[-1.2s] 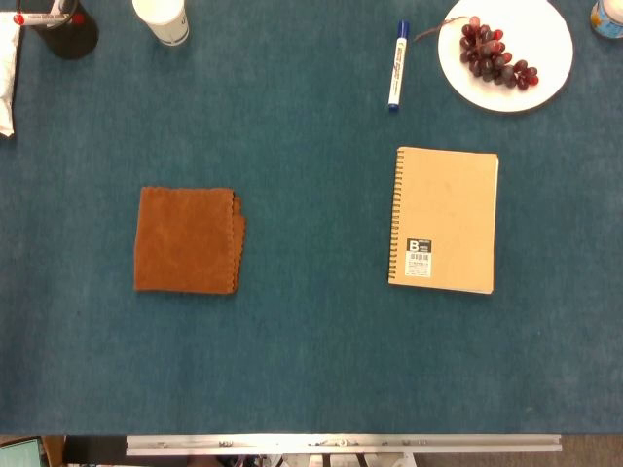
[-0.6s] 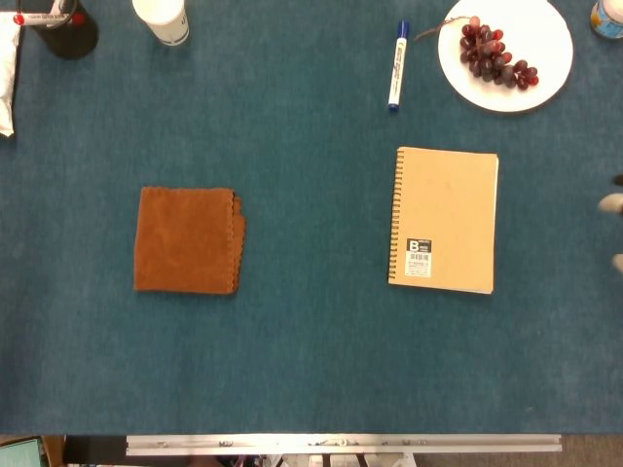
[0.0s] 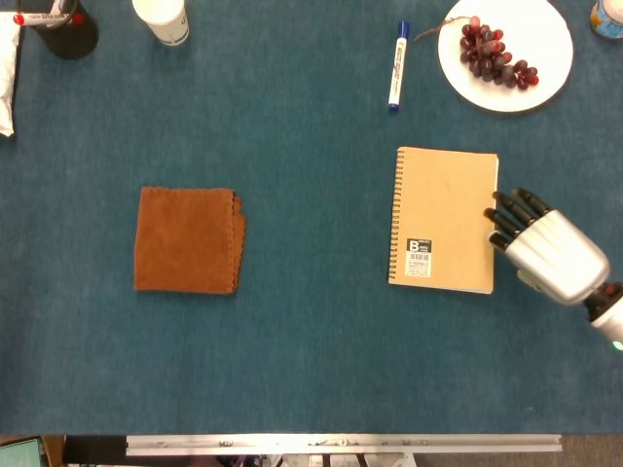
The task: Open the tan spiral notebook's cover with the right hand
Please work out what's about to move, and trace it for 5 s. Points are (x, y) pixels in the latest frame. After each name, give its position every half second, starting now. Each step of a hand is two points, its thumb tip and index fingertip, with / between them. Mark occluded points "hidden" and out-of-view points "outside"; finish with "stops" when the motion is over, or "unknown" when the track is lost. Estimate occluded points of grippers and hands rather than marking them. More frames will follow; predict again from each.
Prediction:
tan spiral notebook: (444, 220) (444, 220) (441, 218) (430, 207) (417, 195) (423, 197) (460, 213) (511, 233) (502, 238) (485, 242) (475, 245)
right robot hand: (515, 268)/(490, 237) (484, 261)/(462, 238) (475, 256)/(453, 236) (465, 251)/(444, 231) (457, 243)/(437, 223) (466, 242)/(446, 221) (505, 251)/(486, 231) (527, 264)/(508, 249) (448, 284)/(426, 280) (409, 295)/(371, 283) (395, 285)/(336, 252)

